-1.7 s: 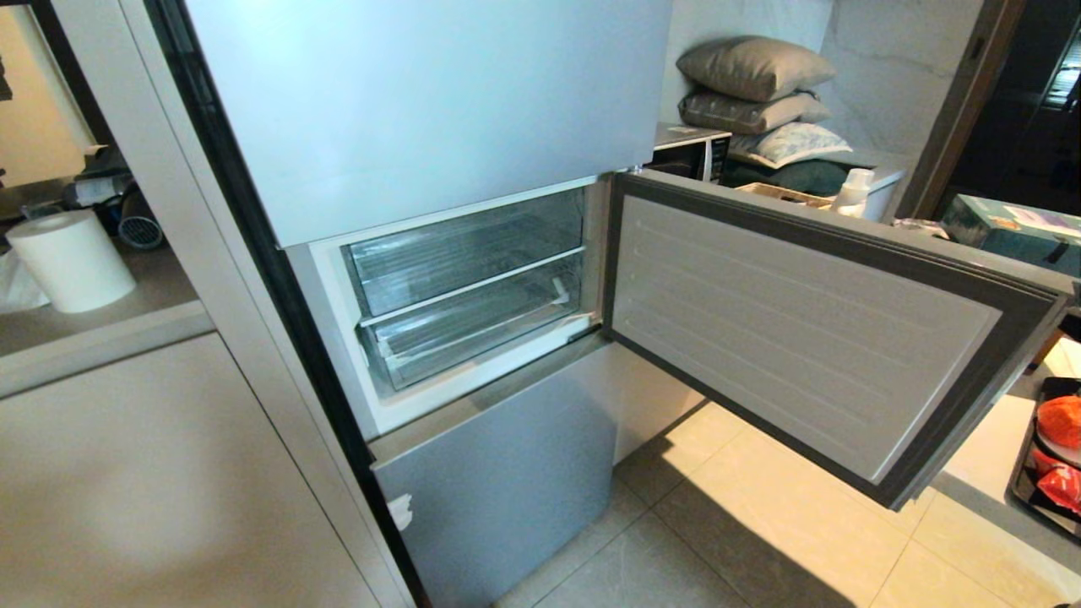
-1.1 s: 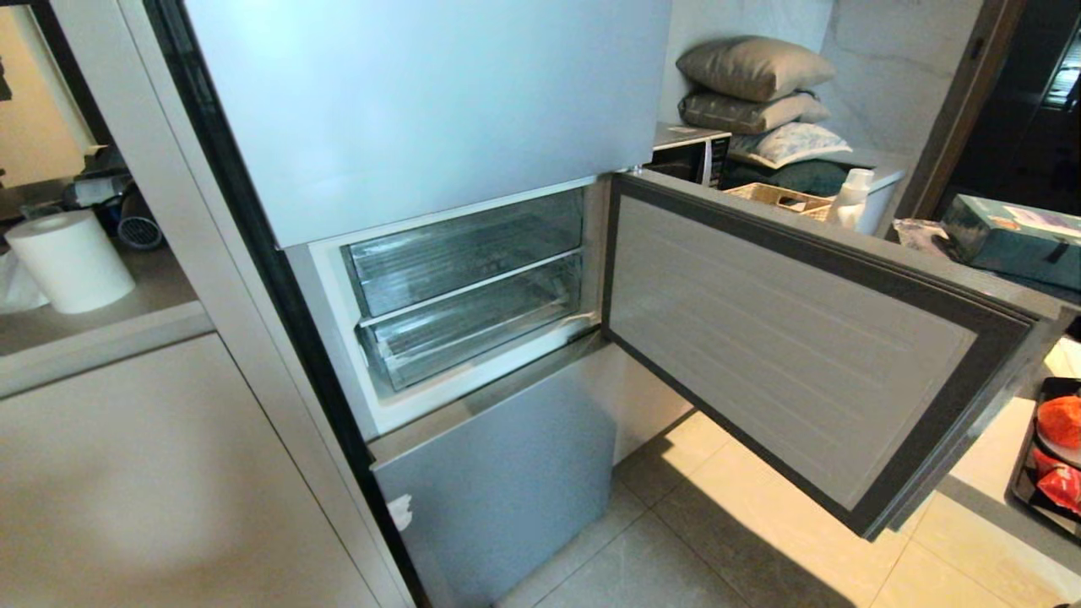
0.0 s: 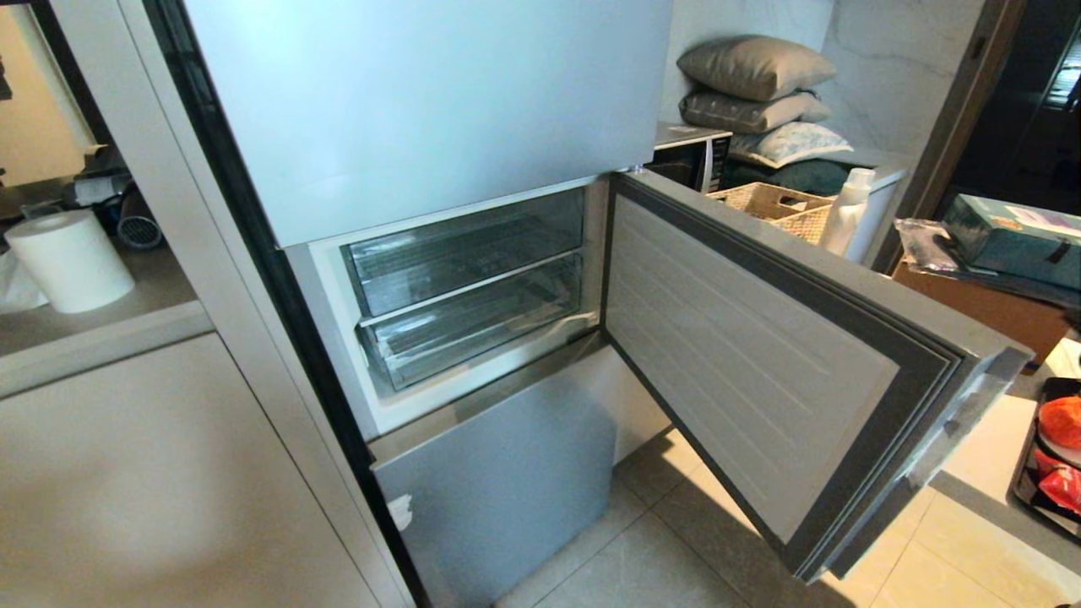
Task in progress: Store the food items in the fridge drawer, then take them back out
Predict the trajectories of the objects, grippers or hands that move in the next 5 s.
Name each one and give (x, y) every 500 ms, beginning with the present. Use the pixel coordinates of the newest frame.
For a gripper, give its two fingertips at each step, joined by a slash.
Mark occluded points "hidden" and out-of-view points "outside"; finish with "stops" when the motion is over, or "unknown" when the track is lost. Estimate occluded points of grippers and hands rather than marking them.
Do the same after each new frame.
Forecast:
silver middle fridge door: (780, 348) (743, 357) (706, 367) (567, 354) (508, 346) (493, 331) (485, 315) (480, 304) stops
robot's right gripper: (1065, 307)/(1066, 308) (897, 321)/(898, 322) (764, 316)/(765, 316) (607, 315)/(608, 315) (477, 297)/(479, 297) (447, 283)/(448, 283) (474, 285)/(475, 285) (495, 280)/(496, 280) (742, 333)/(743, 333) (1062, 564)/(1064, 563) outside

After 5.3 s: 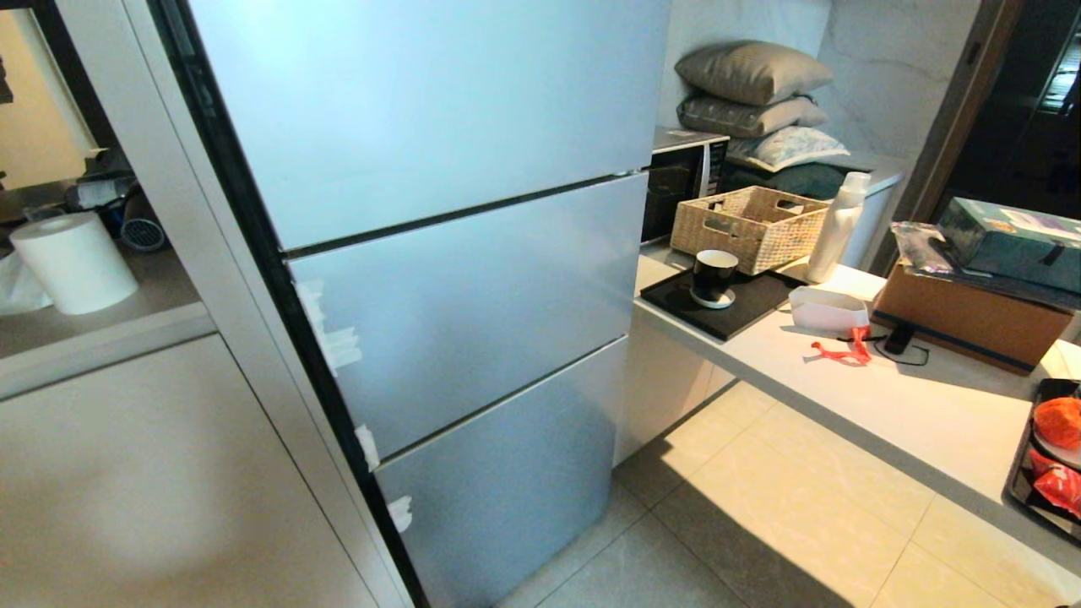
robot's left gripper: outside outside outside outside outside outside outside outside outside (140, 327)/(141, 323) (226, 307)/(226, 304)

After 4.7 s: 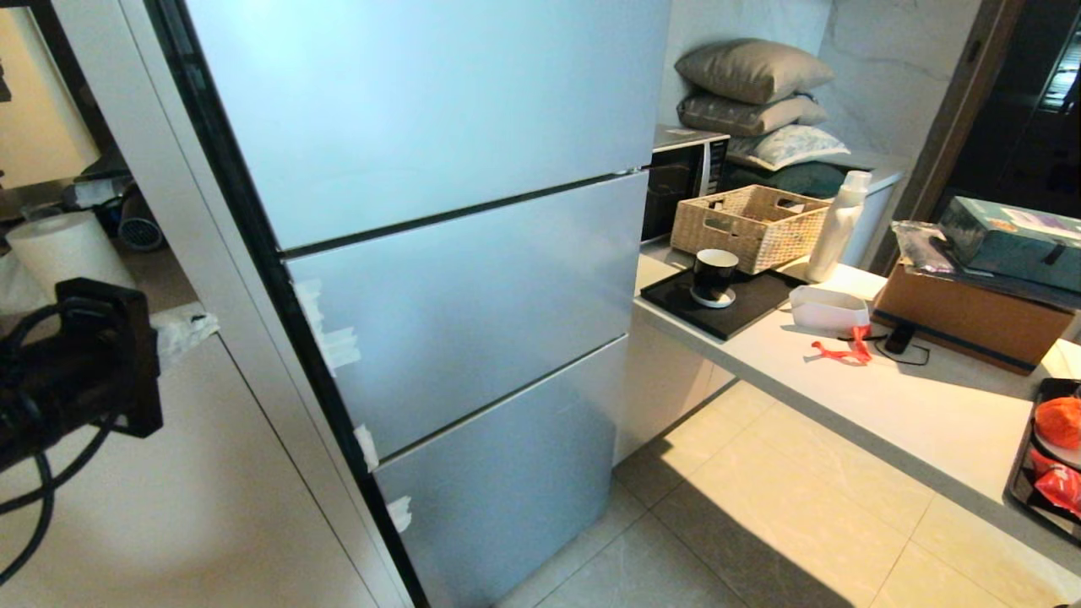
silver middle fridge door: (480, 304) (480, 304) (480, 304) (480, 304) (484, 312) (502, 339) (576, 343) (678, 332) (780, 322) (803, 325) (798, 334)
robot's left gripper: (192, 318)/(192, 315) (240, 303)/(240, 300) (275, 289)/(275, 286) (298, 288)/(298, 286) (328, 302)/(328, 299) (346, 324)/(347, 321) (299, 385)/(299, 382) (152, 482)/(155, 481) outside outside outside

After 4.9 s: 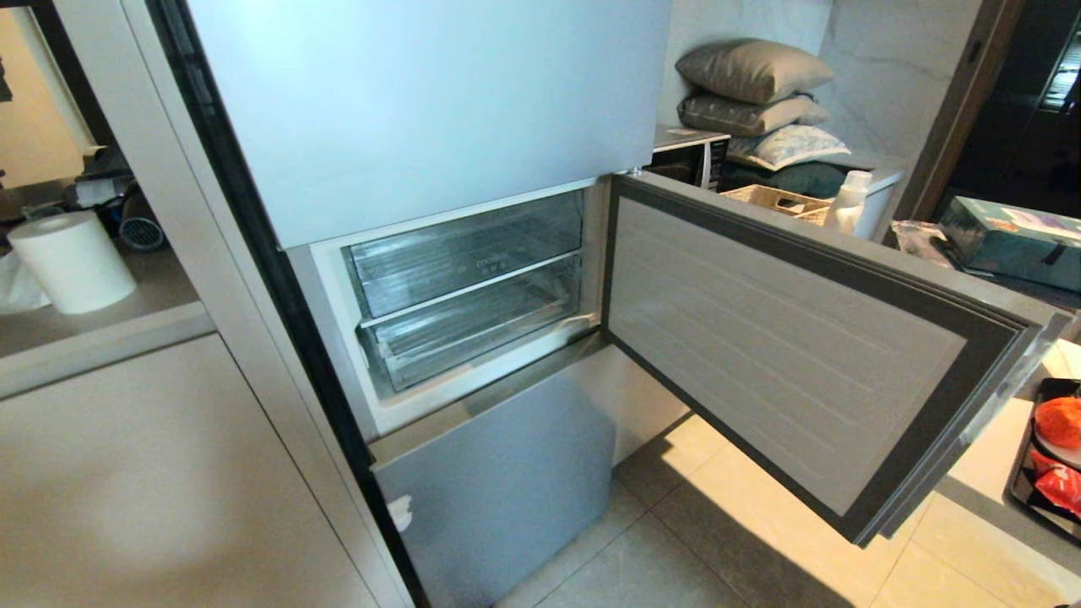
silver middle fridge door: (797, 333) (803, 339) (826, 350) (958, 386) (990, 395) (990, 395) (990, 395) (990, 395) (991, 392) (993, 380) (995, 375)
robot's right gripper: outside outside outside outside outside outside outside outside outside outside (1028, 390)/(1030, 391)

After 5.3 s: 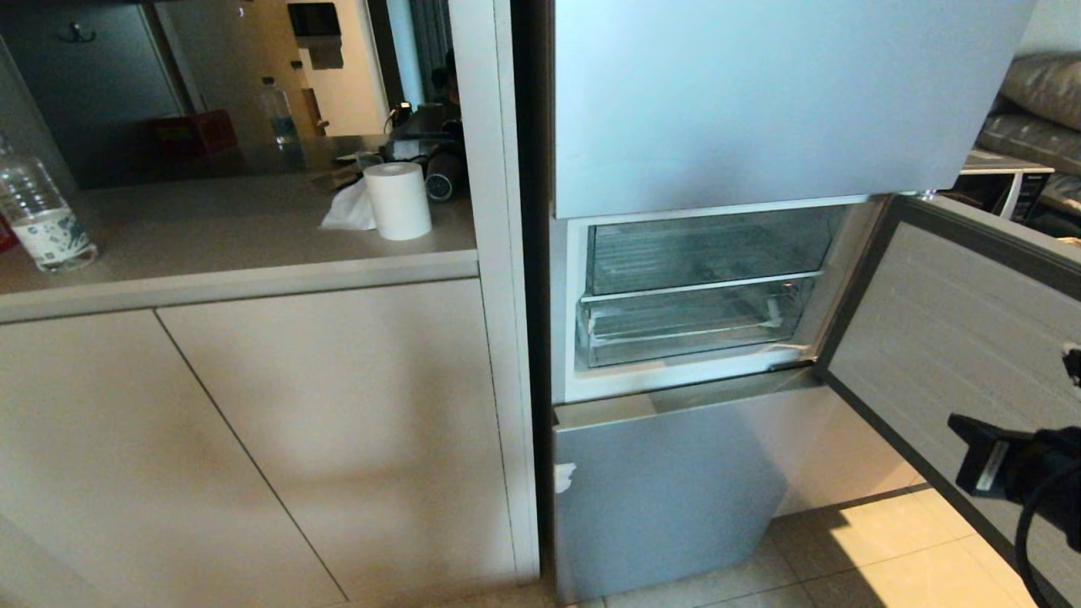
silver middle fridge door: (995, 375) (995, 375) (1000, 377) (1006, 380) (1024, 400) (1073, 464) stops
robot's right gripper: (948, 413)/(950, 414) (1047, 511)/(1049, 510) outside outside outside outside outside (964, 555)/(966, 555) (851, 476)/(855, 476) (772, 403)/(814, 404) (752, 366)/(809, 370)

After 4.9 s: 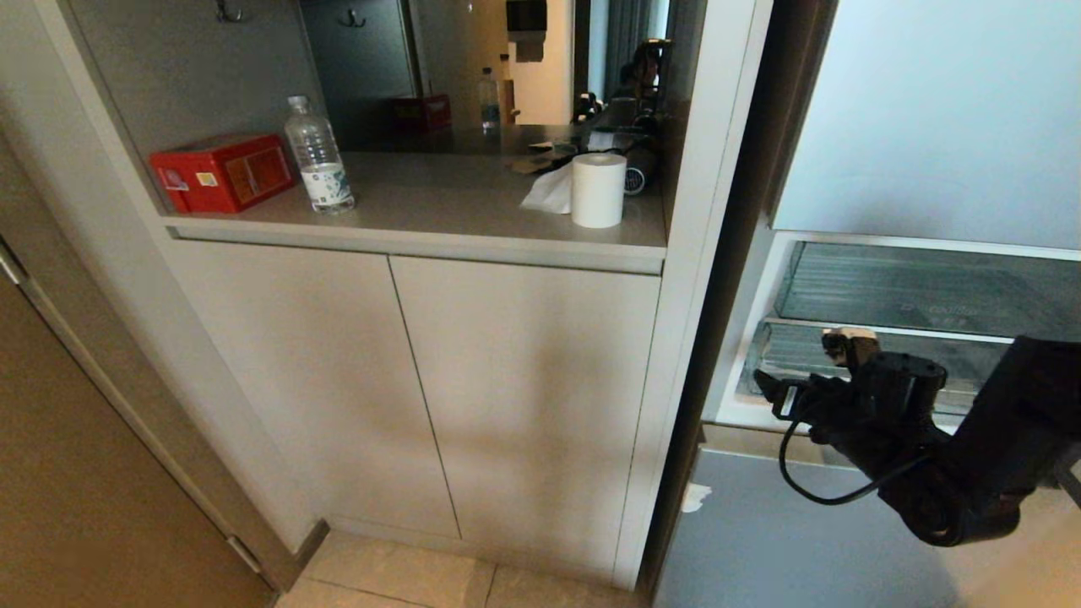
robot's right gripper: (752, 368)/(805, 371) (751, 364)/(813, 370) (749, 355)/(813, 365) (743, 349)/(806, 361) (750, 347)/(786, 354) (759, 346)/(760, 347) (764, 363)/(773, 365) (761, 350)/(801, 358) (749, 350)/(801, 355) (742, 348)/(797, 354) (740, 344)/(795, 350)

